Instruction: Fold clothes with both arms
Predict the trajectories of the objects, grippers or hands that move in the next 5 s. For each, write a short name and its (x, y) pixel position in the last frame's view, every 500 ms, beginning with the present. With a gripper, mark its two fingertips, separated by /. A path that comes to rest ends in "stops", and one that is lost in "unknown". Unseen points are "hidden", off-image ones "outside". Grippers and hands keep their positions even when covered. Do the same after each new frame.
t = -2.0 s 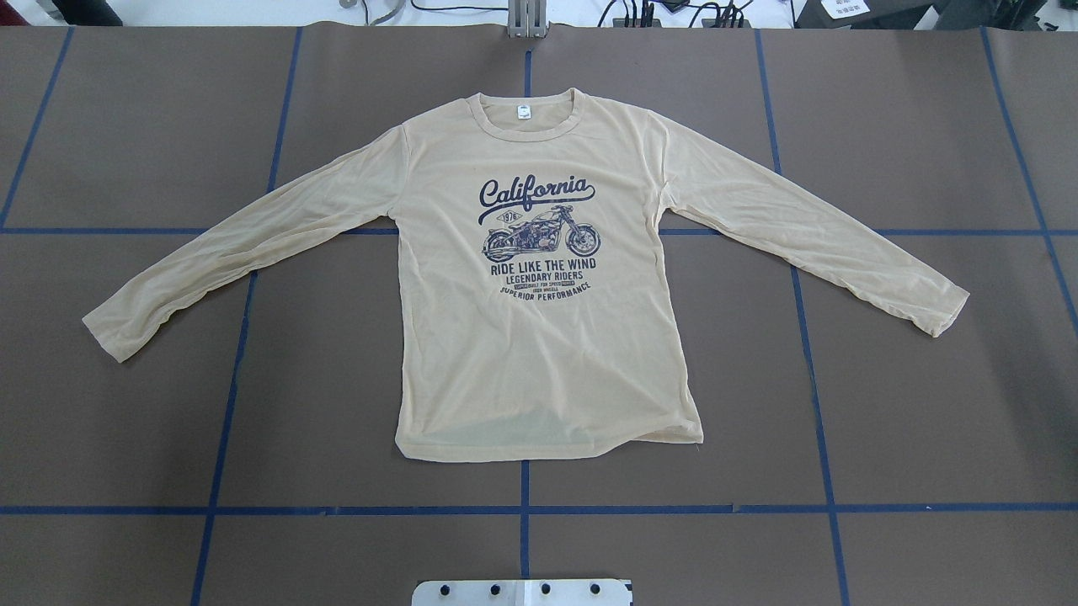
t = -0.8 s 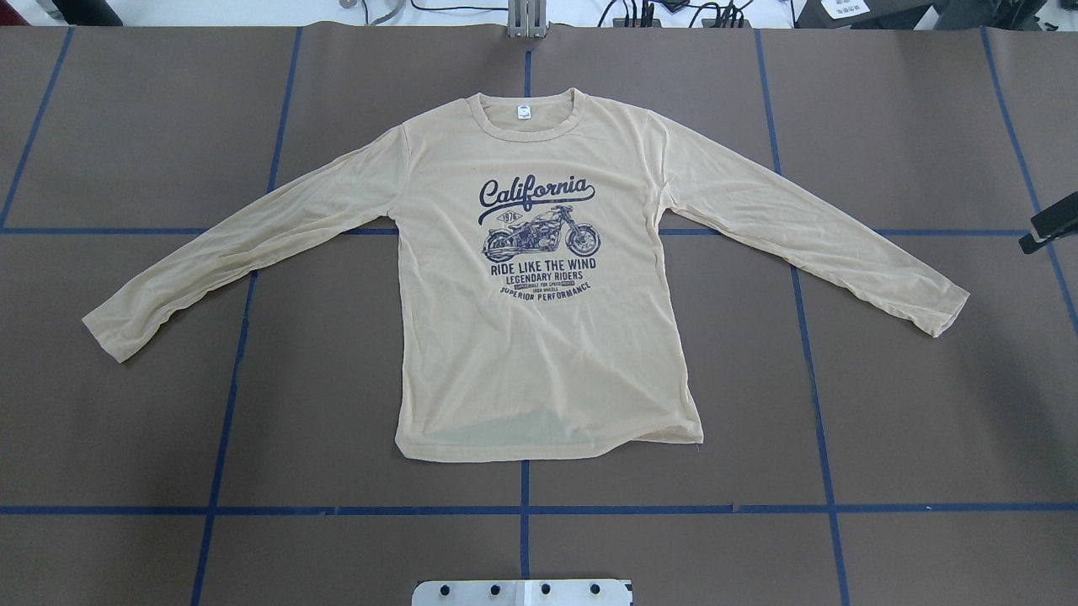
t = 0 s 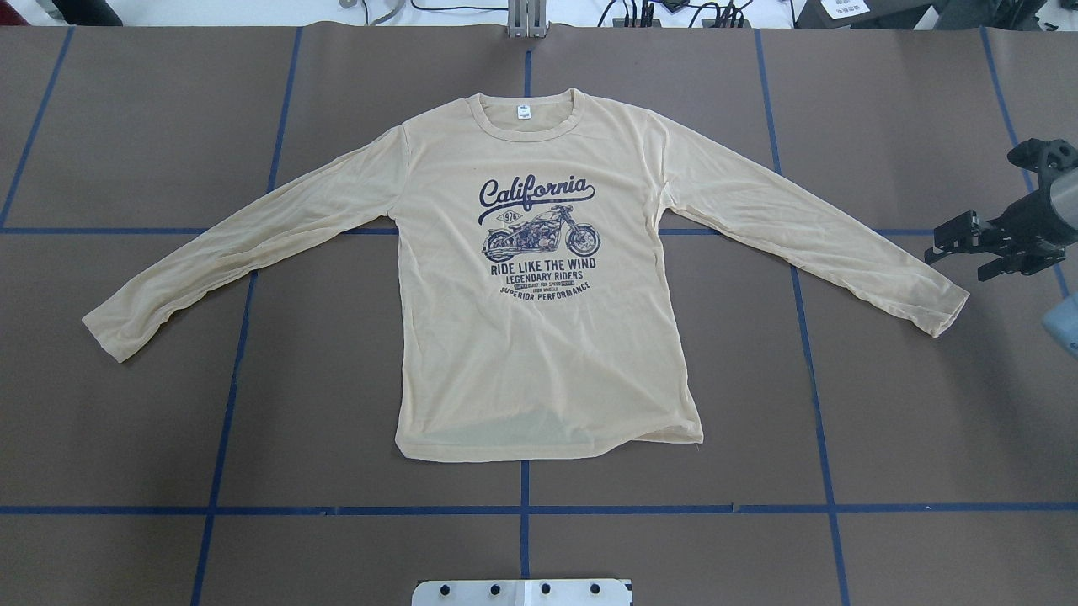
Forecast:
robot's right gripper: (927, 261)/(977, 276) (926, 273)/(973, 288) (936, 284)/(977, 297) (939, 287)/(971, 297) (951, 293)/(955, 294) (954, 293)/(955, 293) (946, 290)/(978, 300) (945, 290)/(978, 299) (947, 290)/(971, 297) (958, 294)/(958, 294) (958, 294)/(958, 294)

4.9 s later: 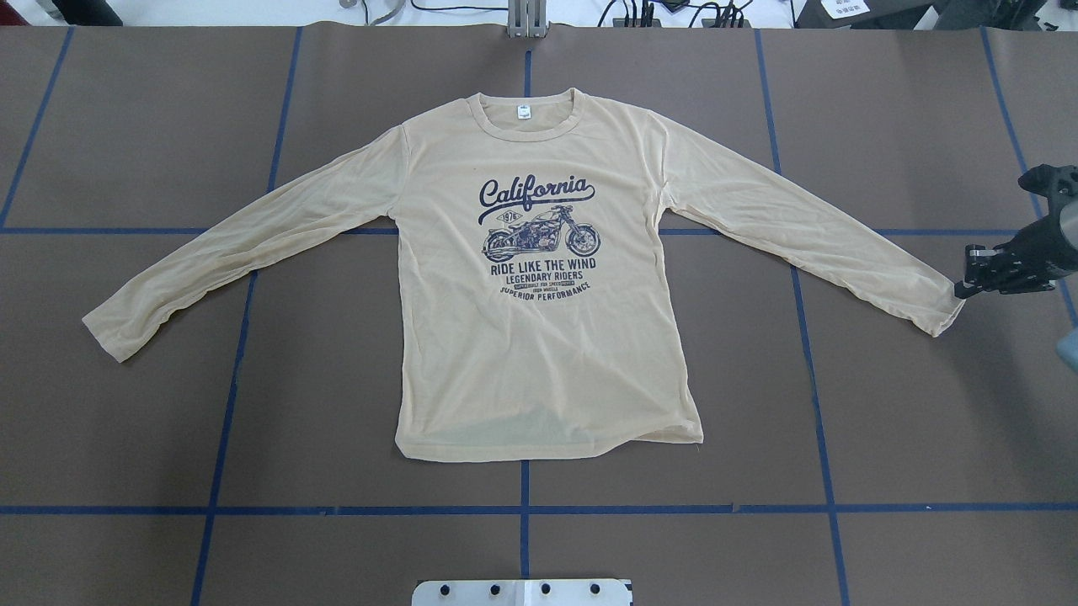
cream long-sleeve shirt: (532, 271) (532, 271) (532, 271) (532, 271) (532, 271) (532, 271) (531, 271) (526, 271) (515, 271) (506, 272) (502, 274)
robot's right gripper: (957, 294)/(957, 294) (959, 294)/(960, 294) (955, 291)/(976, 297) (947, 286)/(987, 298) (946, 288)/(980, 299) (956, 297)/(958, 297) (937, 273)/(938, 274) (836, 245)/(837, 246) (700, 182)/(701, 183) (577, 139)/(579, 140) (480, 144)/(482, 145)

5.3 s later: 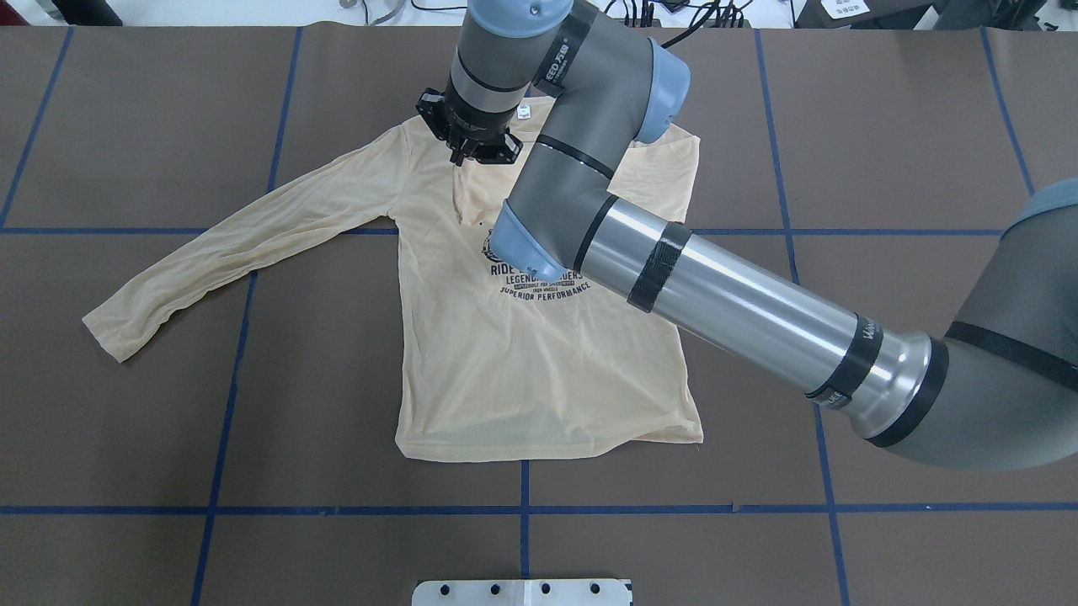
robot's left gripper: outside outside outside outside outside/(7, 231) (25, 264)/(68, 274) (51, 298)/(84, 305) (62, 307)/(91, 313) (70, 312)/(97, 319) (79, 316)/(103, 321) (84, 317)/(103, 322)
robot's right gripper: (452, 163)/(453, 164) (413, 181)/(415, 182) (402, 193)/(404, 194) (376, 182)/(428, 206) (464, 188)/(524, 219) (572, 192)/(629, 226) (599, 195)/(654, 230) (622, 193)/(677, 228) (653, 198)/(707, 233) stops

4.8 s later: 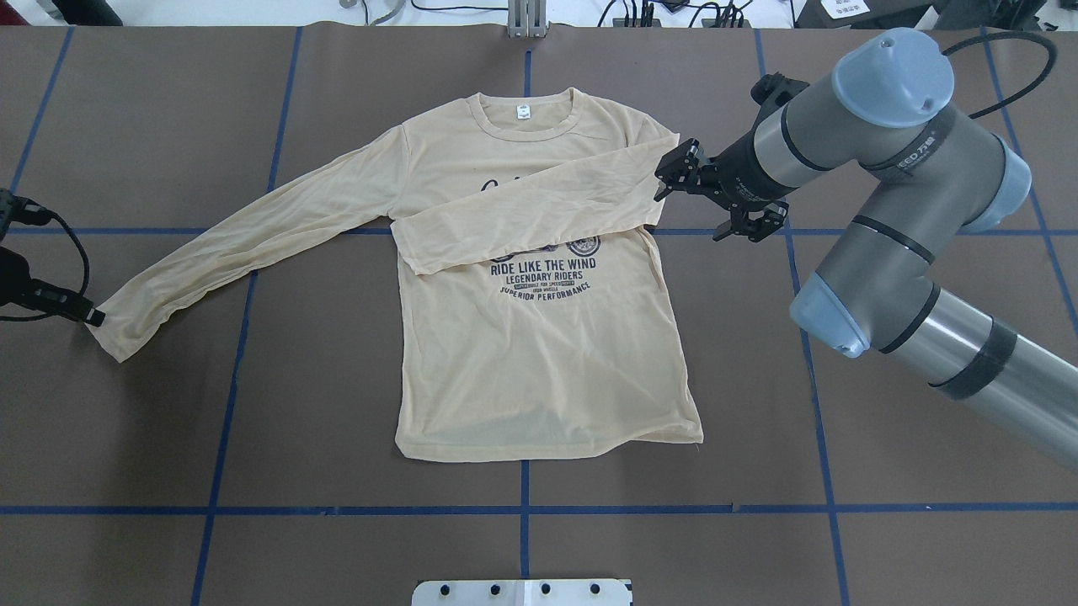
cream long-sleeve shirt: (497, 276) (497, 276) (499, 276) (511, 276) (520, 276) (531, 277) stops
robot's left gripper: (81, 316)/(104, 322) (96, 319)/(97, 319) (121, 301)/(121, 301) (245, 222)/(245, 222) (388, 172)/(388, 172) (492, 153)/(492, 153) (571, 153)/(571, 153) (614, 162)/(614, 162) (617, 178)/(618, 178) (610, 181)/(627, 178) (554, 194)/(614, 183)
robot's right gripper: (659, 198)/(713, 234) (658, 198)/(712, 234) (683, 186)/(736, 224) (773, 173)/(826, 211) (825, 174)/(878, 210) (851, 172)/(905, 207) (873, 166)/(927, 201) (879, 161)/(932, 196) (879, 161)/(932, 196) (877, 160)/(931, 195) (833, 172)/(884, 213)

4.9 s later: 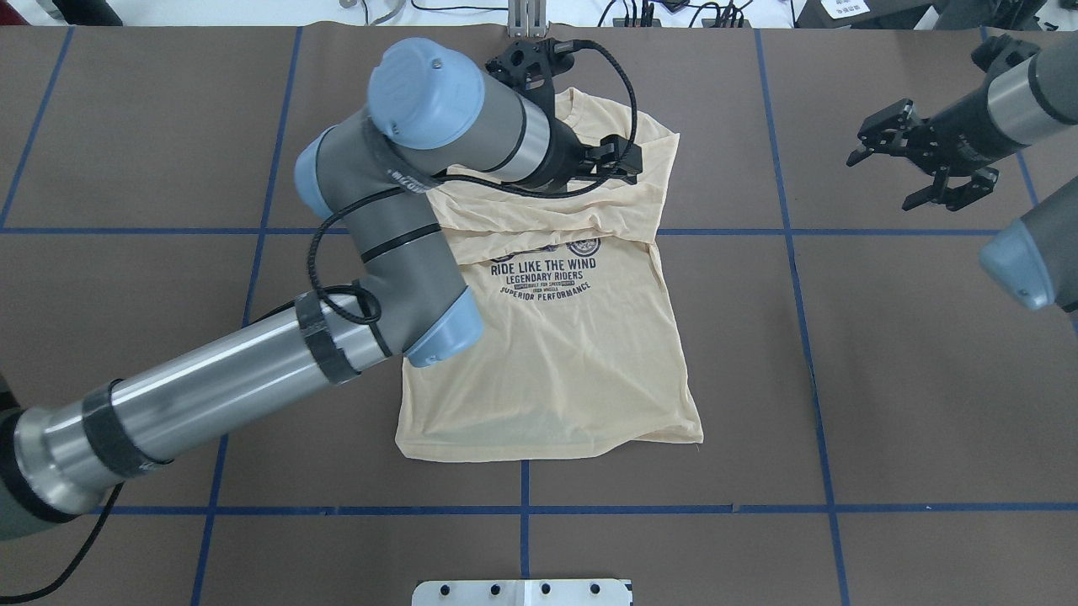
robot's left gripper: (573, 188)/(628, 178) (484, 223)/(545, 213) (419, 244)/(478, 234) (390, 251)/(448, 239) (388, 255)/(447, 242) (388, 257)/(446, 243) (373, 277)/(430, 252) (371, 372)/(422, 346) (390, 453)/(433, 430) (398, 460)/(434, 442) (403, 458)/(436, 441)
robot's right gripper: (850, 165)/(902, 204) (755, 232)/(803, 277) (684, 330)/(724, 382) (667, 401)/(702, 449) (680, 410)/(709, 451) (690, 419)/(706, 441) (707, 430)/(708, 431) (718, 433)/(719, 434) stops

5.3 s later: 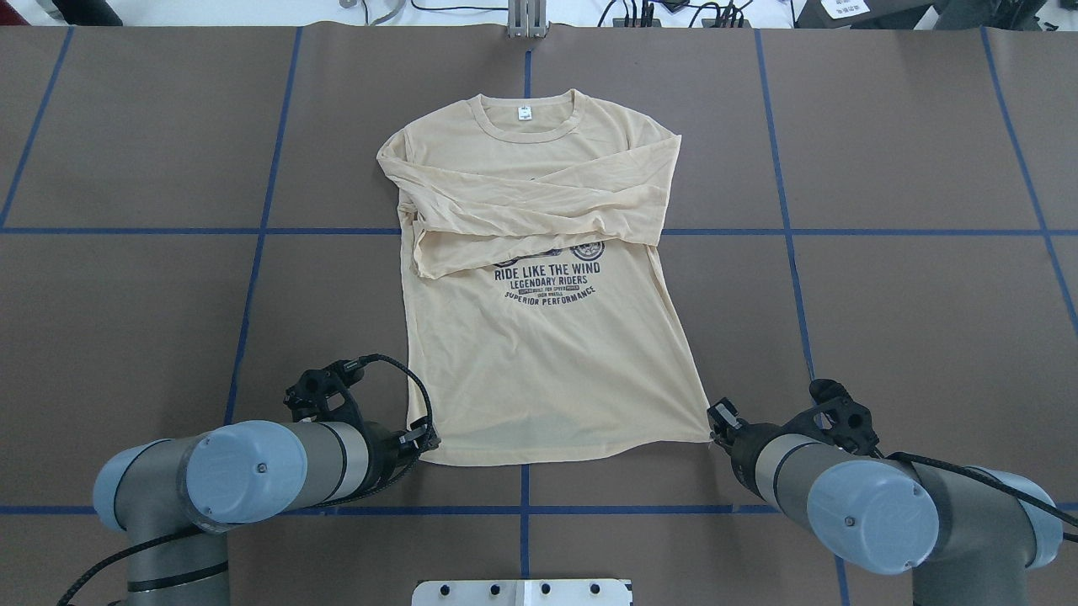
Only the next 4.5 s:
cream long-sleeve shirt: (541, 283) (541, 283) (541, 294) (539, 297) (536, 289) (533, 280) (531, 270) (528, 258) stops
robot's left gripper: (405, 455)/(435, 439) (420, 446)/(424, 444) (414, 448)/(414, 448) (399, 498)/(399, 498) (400, 510)/(401, 510) (394, 342)/(395, 342) (370, 265)/(370, 265) (366, 228)/(366, 228) (376, 219)/(376, 219) (374, 214)/(374, 214)
robot's right gripper: (718, 433)/(719, 434) (718, 433)/(718, 434) (717, 436)/(718, 438) (728, 469)/(729, 470) (739, 471)/(740, 473) (713, 346)/(714, 347) (707, 243)/(708, 244) (686, 160)/(687, 161) (671, 145)/(671, 146) (661, 164)/(662, 165)

